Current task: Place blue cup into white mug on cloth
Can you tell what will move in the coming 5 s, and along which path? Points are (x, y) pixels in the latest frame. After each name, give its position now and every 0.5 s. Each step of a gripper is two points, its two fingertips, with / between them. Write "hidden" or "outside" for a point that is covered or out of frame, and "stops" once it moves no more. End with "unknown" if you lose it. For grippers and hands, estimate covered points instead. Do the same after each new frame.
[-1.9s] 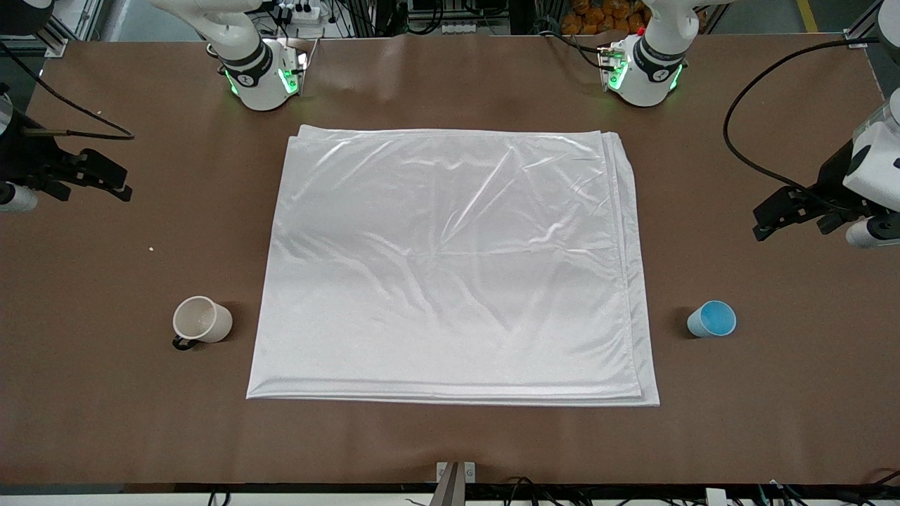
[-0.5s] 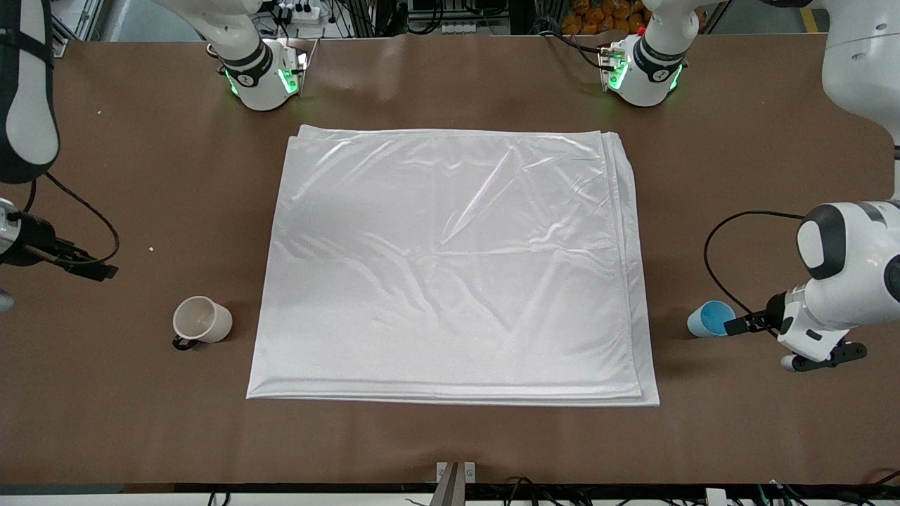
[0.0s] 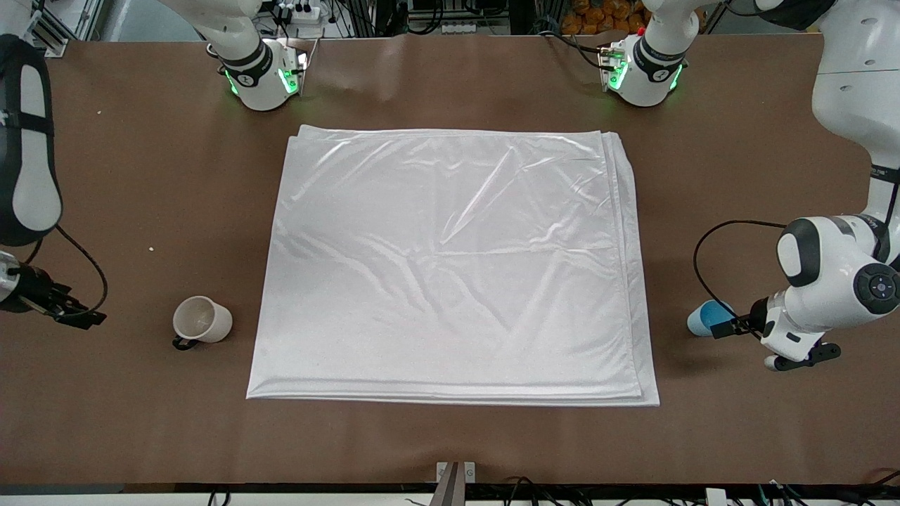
white mug: (202, 320) (202, 320) (202, 320) (202, 320) (205, 320) (221, 316) (248, 305) (277, 291) (330, 280) (376, 273) (402, 271)
blue cup: (712, 319) (712, 319) (712, 319) (712, 319) (712, 319) (712, 322) (703, 315) (685, 302) (619, 279) (562, 265) (540, 266)
robot's left gripper: (717, 333)/(753, 323) (717, 333)/(753, 323) (717, 331)/(754, 321) (720, 325)/(757, 316) (721, 323)/(746, 317) (730, 321)/(731, 321) (733, 326)/(735, 326) (717, 307)/(719, 307) (645, 283)/(647, 283) (561, 254)/(563, 254) (540, 261)/(542, 261)
robot's right gripper: (69, 293)/(101, 319) (114, 318)/(139, 346) (146, 330)/(167, 359) (174, 327)/(196, 355) (186, 337)/(193, 347) (202, 339)/(205, 341) (226, 321)/(229, 323) (257, 313)/(260, 316) (317, 306)/(321, 308) (373, 296)/(377, 299) (399, 290)/(403, 292)

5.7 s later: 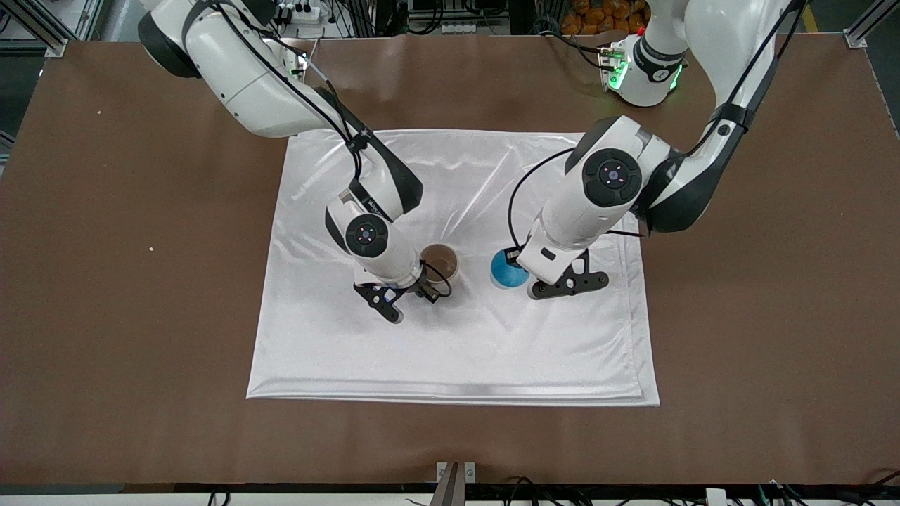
blue cup: (509, 268) (491, 261) (472, 253) (444, 253) (438, 263) stops
robot's left gripper: (526, 266)/(527, 266) (521, 268)/(522, 268) (495, 255)/(497, 254) (454, 247)/(456, 247) (448, 260)/(449, 259) (437, 263)/(462, 258) (559, 253)/(612, 240) (671, 233)/(728, 220) (679, 210)/(737, 210) (697, 195)/(756, 197) (724, 192)/(778, 193)
robot's right gripper: (425, 289)/(428, 291) (420, 286)/(434, 298) (374, 292)/(400, 319) (290, 328)/(320, 351) (216, 346)/(252, 356) (162, 328)/(202, 333) (165, 246)/(210, 248) (141, 198)/(191, 202) (80, 152)/(140, 156) (59, 147)/(121, 146) (48, 150)/(109, 150)

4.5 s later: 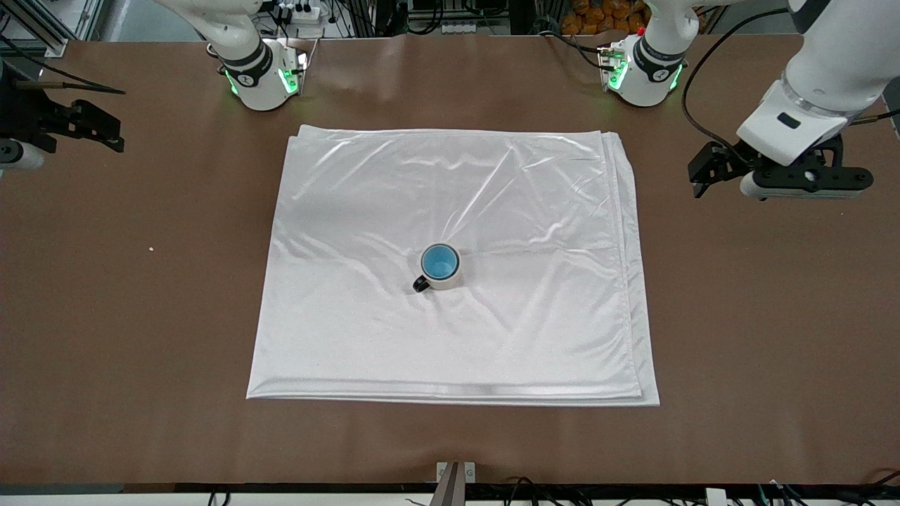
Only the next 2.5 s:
robot's left gripper: (697, 195)/(756, 197) (724, 192)/(778, 193) (729, 191)/(786, 191) (734, 187)/(792, 186) (740, 188)/(798, 187) (752, 188)/(812, 186)
robot's right gripper: (59, 147)/(121, 146) (48, 150)/(109, 150) (30, 176)/(92, 176) (61, 201)/(119, 199) stops

